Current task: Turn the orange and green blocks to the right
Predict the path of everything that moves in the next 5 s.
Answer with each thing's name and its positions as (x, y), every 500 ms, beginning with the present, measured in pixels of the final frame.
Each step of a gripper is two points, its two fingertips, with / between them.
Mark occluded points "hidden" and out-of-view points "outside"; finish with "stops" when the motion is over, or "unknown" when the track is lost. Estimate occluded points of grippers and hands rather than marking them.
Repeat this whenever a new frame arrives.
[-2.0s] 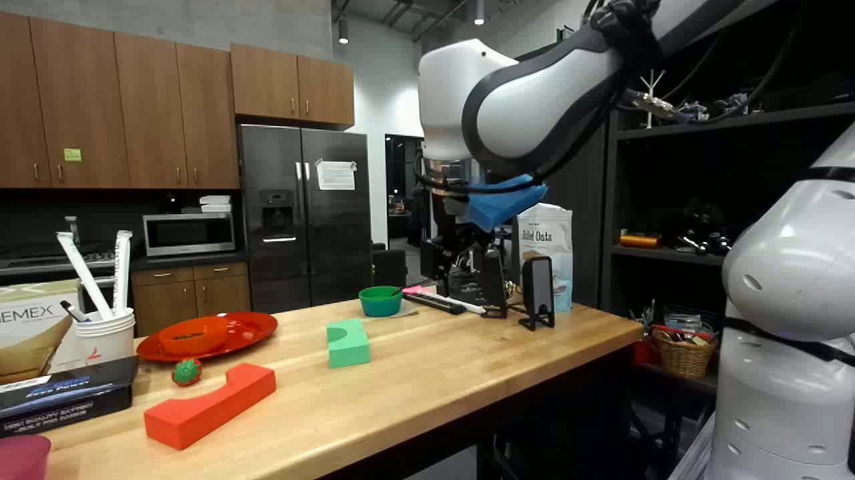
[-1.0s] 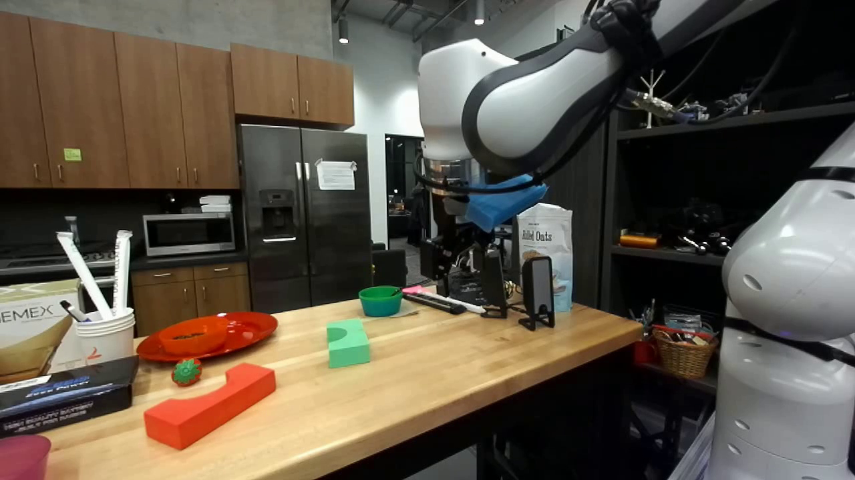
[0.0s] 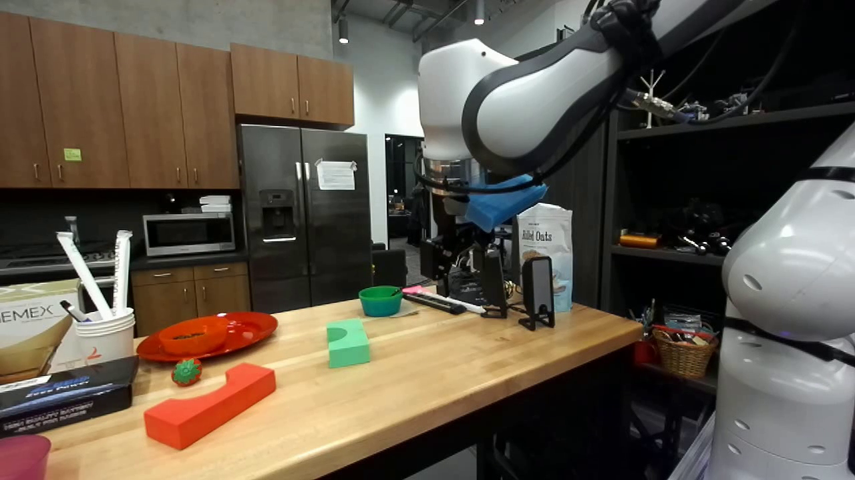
gripper: (477, 273)/(444, 297) (477, 273)/(444, 297) (477, 273)/(444, 297) (477, 273)/(444, 297) (477, 273)/(443, 297) (466, 270)/(430, 291) (451, 268)/(417, 289) (441, 279)/(413, 299) (422, 275)/(403, 287) (399, 277)/(382, 287) (386, 285)/(371, 296)

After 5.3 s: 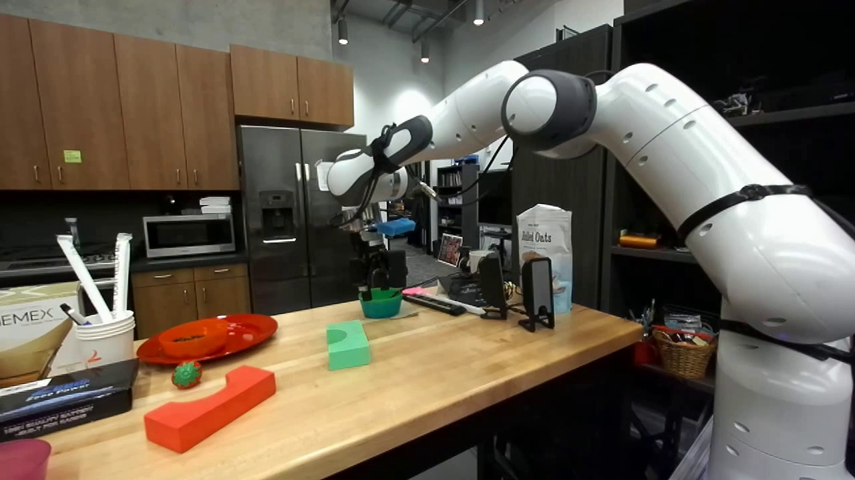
green arch block: (347, 343) (347, 343) (347, 343) (347, 343) (347, 343) (347, 343) (347, 343) (347, 343) (341, 347) (321, 353) (319, 353)
gripper: (386, 289)/(370, 299) (376, 289)/(358, 293) (373, 266)/(359, 273) (371, 271)/(356, 278) (368, 270)/(354, 274) (373, 275)/(358, 278) (383, 308)/(368, 314) (389, 331)/(376, 339) (362, 330)/(349, 338) (334, 333)/(324, 337) (320, 326)/(314, 320)

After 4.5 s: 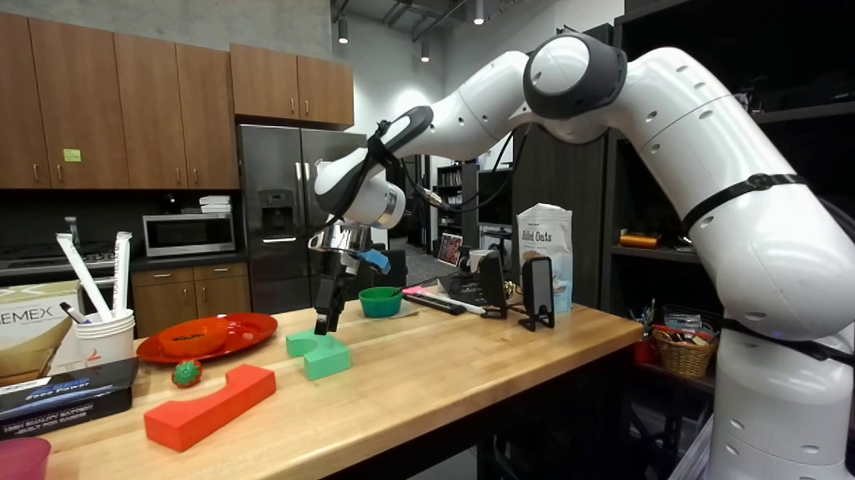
orange arch block: (211, 405) (211, 405) (211, 405) (211, 405) (211, 405) (211, 405) (211, 405) (211, 405) (214, 401) (224, 386) (235, 372)
gripper: (332, 332)/(322, 336) (320, 325)/(314, 319) (323, 319)/(319, 318) (294, 321)/(297, 320) (267, 326)/(286, 321) (265, 335)/(295, 324) (263, 340)/(294, 329) (227, 367)/(272, 352) (229, 390)/(280, 375) (246, 377)/(293, 366) (251, 365)/(295, 359)

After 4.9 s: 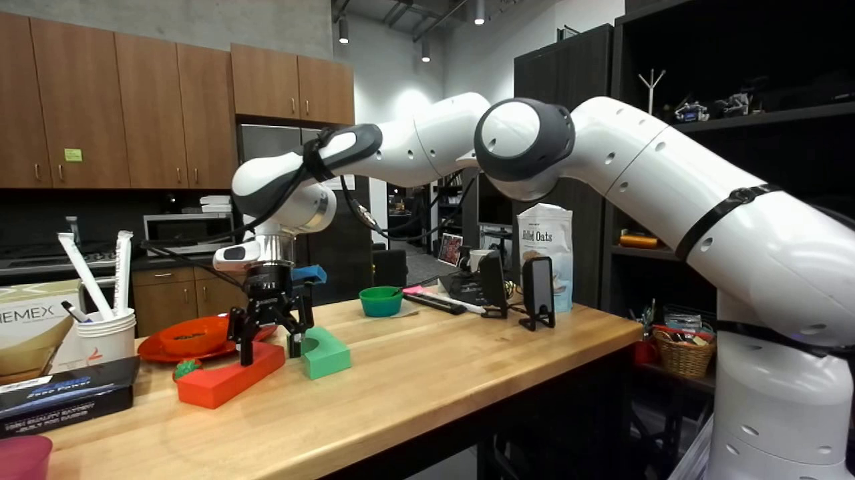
orange arch block: (231, 375) (246, 365) (261, 356) (267, 350) (240, 359) (219, 367) stops
toy strawberry: (187, 372) (187, 372) (187, 372) (183, 373) (165, 380) (151, 385) stops
gripper: (251, 367)/(296, 359) (273, 348)/(311, 344) (331, 316)/(361, 307) (278, 340)/(311, 338) (231, 356)/(268, 364) (205, 374)/(243, 393) (186, 424)/(228, 457) (189, 423)/(231, 458) (193, 407)/(229, 447) (191, 406)/(223, 450) (190, 392)/(218, 437)

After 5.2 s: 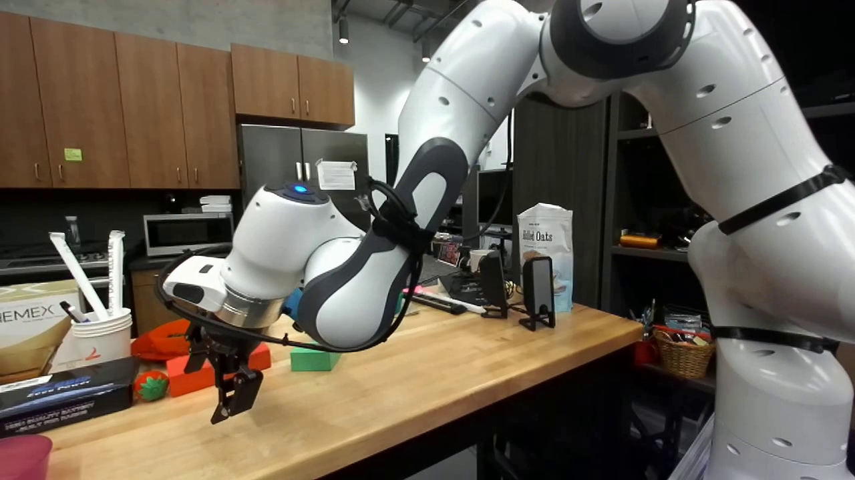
gripper: (193, 374)/(218, 419) (195, 349)/(216, 396) (189, 336)/(205, 388) (187, 338)/(202, 390) (190, 299)/(206, 349) (195, 204)/(211, 254) (189, 249)/(211, 304) (201, 256)/(222, 311) (207, 253)/(226, 307) (242, 254)/(260, 307) (259, 272)/(277, 324)

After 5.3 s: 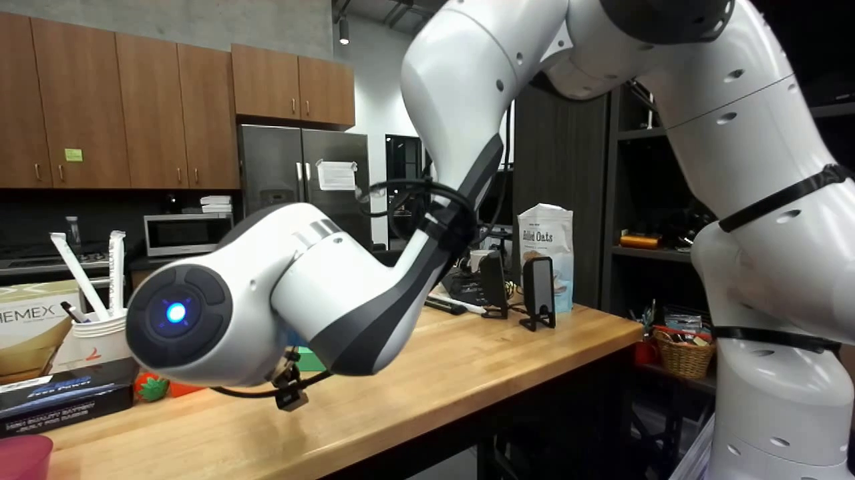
gripper: (277, 332)/(297, 382) (277, 338)/(302, 385) (280, 316)/(307, 358) (278, 311)/(307, 348) (269, 315)/(303, 348) (266, 313)/(299, 346) (293, 307)/(325, 339) (315, 309)/(348, 337) (308, 332)/(337, 362) (304, 333)/(327, 365) (276, 320)/(303, 353)

